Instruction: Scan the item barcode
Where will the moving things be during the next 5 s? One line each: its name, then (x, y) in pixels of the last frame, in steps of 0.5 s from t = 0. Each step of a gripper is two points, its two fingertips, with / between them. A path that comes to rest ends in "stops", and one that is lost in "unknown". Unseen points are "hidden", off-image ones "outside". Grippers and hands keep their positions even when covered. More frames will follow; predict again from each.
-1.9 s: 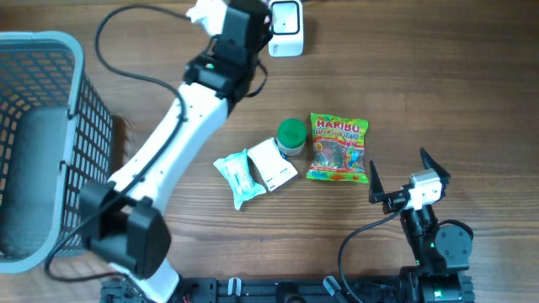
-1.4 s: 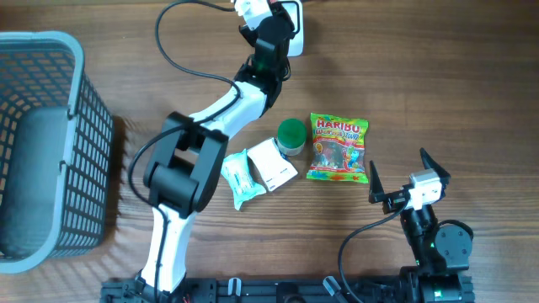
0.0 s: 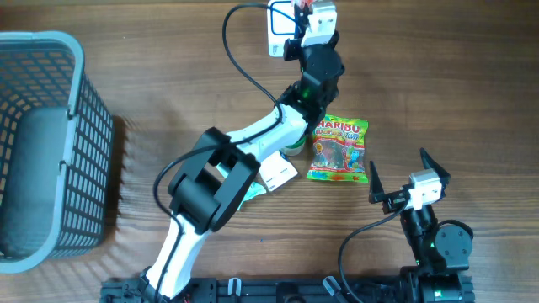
small red packet: (305, 5) hidden (349, 73) (347, 82) (350, 95) (350, 87) (337, 94) (338, 120) (349, 141) stops
robot's left gripper: (302, 4)/(302, 4) (334, 64)/(334, 64) (334, 66)/(334, 66) (331, 74)/(331, 74) (339, 88)/(339, 88) (335, 79)/(335, 79) (334, 84)/(334, 84) (326, 114)/(327, 114) (342, 135)/(342, 135) (341, 136)/(341, 136) (321, 129)/(359, 139)
robot's right gripper: (372, 162)/(419, 150) (383, 162)/(427, 147) (406, 161)/(403, 148) (404, 160)/(395, 149) (352, 190)/(357, 164) (327, 208)/(344, 170) (354, 159)/(362, 167) (359, 152)/(363, 157) (359, 148)/(361, 153) (359, 145)/(359, 147) (359, 143)/(359, 143)

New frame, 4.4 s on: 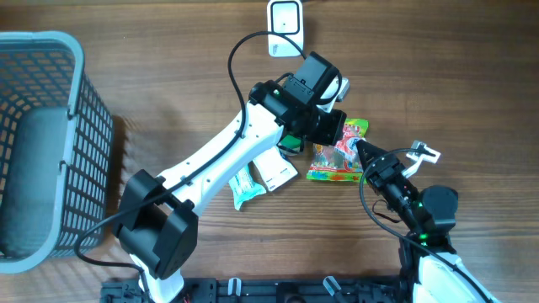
small red packet: (349, 141) (349, 142) (365, 128) (433, 105) (492, 93) hidden (519, 81) (525, 87) (523, 103) (521, 112) (510, 108)
robot's left gripper: (341, 136)/(342, 136) (324, 131)/(358, 140) (247, 60)/(291, 60) (177, 40)/(228, 33) (173, 42)/(225, 34) (160, 40)/(213, 30) (158, 40)/(211, 29) (164, 42)/(215, 31) (164, 42)/(215, 31) (164, 43)/(215, 32) (130, 3)/outside
robot's right gripper: (359, 143)/(360, 148) (359, 143)/(359, 143) (371, 137)/(372, 138) (457, 99)/(458, 100) (488, 98)/(489, 100) (511, 70)/(513, 72) (516, 77)/(517, 78) (525, 89)/(526, 90) (527, 114)/(527, 115) (523, 104)/outside (420, 62)/(461, 77)

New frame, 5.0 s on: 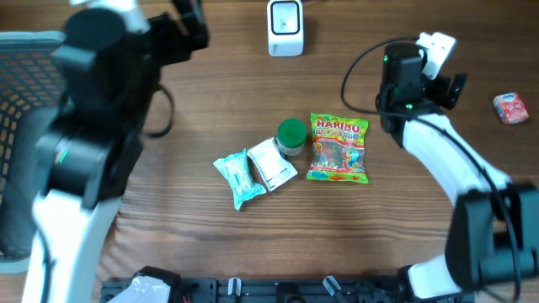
green-lidded jar: (291, 137) (291, 137) (291, 137) (291, 137) (291, 137) (291, 137) (291, 137) (291, 137) (294, 138) (296, 138) (285, 149)
robot's left gripper: (130, 3)/outside (2, 9)/outside outside outside outside outside/(36, 242) outside/(49, 247) outside/(35, 260) outside/(20, 269) outside/(33, 259) outside
robot's right gripper: (420, 62)/(461, 77) (335, 123)/(369, 137) (332, 124)/(364, 142) (311, 118)/(347, 135) (287, 108)/(326, 105) (268, 130)/(301, 110) (279, 147)/(308, 127) (280, 150)/(307, 130) (282, 143)/(301, 130) (283, 142)/(308, 137) (267, 151)/(292, 153)

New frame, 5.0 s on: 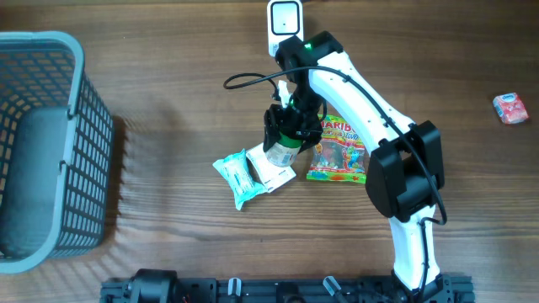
green-lidded jar: (285, 149) (281, 154) (279, 155) (275, 155) (277, 134) hidden hidden hidden (462, 83) (464, 102) (467, 101)
robot's left gripper: outside outside (24, 243)/(113, 250) (120, 162)/(176, 167) (148, 161)/(195, 167) (159, 191)/(201, 195) (160, 198)/(202, 201) stops
robot's right gripper: (267, 151)/(292, 153) (263, 156)/(289, 161) (261, 157)/(288, 162) (257, 157)/(282, 163) (258, 91)/(282, 92) outside outside (394, 9)/(420, 18) (468, 81)/(488, 99) (452, 90)/(479, 117) (465, 47)/(469, 51)

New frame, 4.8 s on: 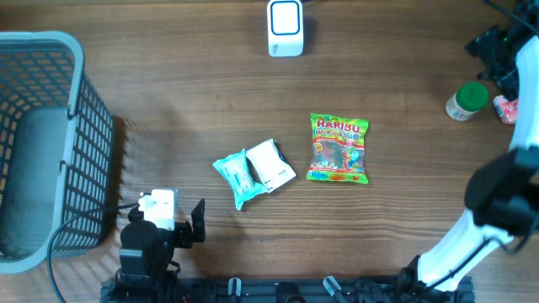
green-lidded jar: (467, 101) (467, 101) hidden hidden hidden (521, 151) stops
Haribo candy bag: (338, 148) (338, 148) (338, 148) (338, 148) (338, 148) (338, 148) (341, 151) (337, 149) (310, 141) (275, 133) (289, 131)
robot's right gripper: (479, 54)/(507, 88) (428, 78)/(428, 78) (459, 101)/(459, 101) (496, 121)/(497, 122) (476, 124)/(501, 145) (336, 108)/(375, 117) (316, 151)/(350, 153) (322, 155)/(341, 156) (286, 174)/(288, 174) (268, 136)/(268, 137) (275, 143)/(276, 144)

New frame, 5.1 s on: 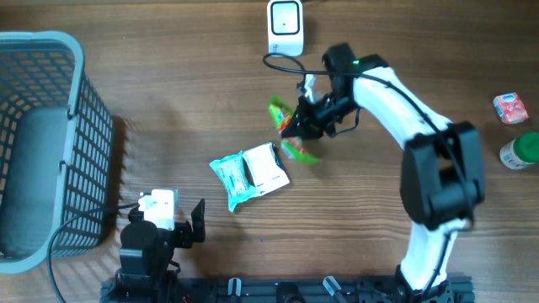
small red packet: (510, 108) (510, 108) (510, 108) (510, 108) (510, 108) hidden (526, 116) stops
Haribo candy bag: (292, 131) (303, 24) (305, 16) (339, 14) (451, 37) (489, 102) (492, 98) stops
robot's right gripper: (285, 134)/(287, 135) (302, 8)/(304, 9) outside (307, 7)/(309, 7) (468, 42)/(470, 43) (473, 80)/(503, 105) (325, 64)/(367, 71) (244, 152)/(282, 140) (246, 165)/(281, 150) (242, 175)/(276, 159) (247, 173)/(271, 161)

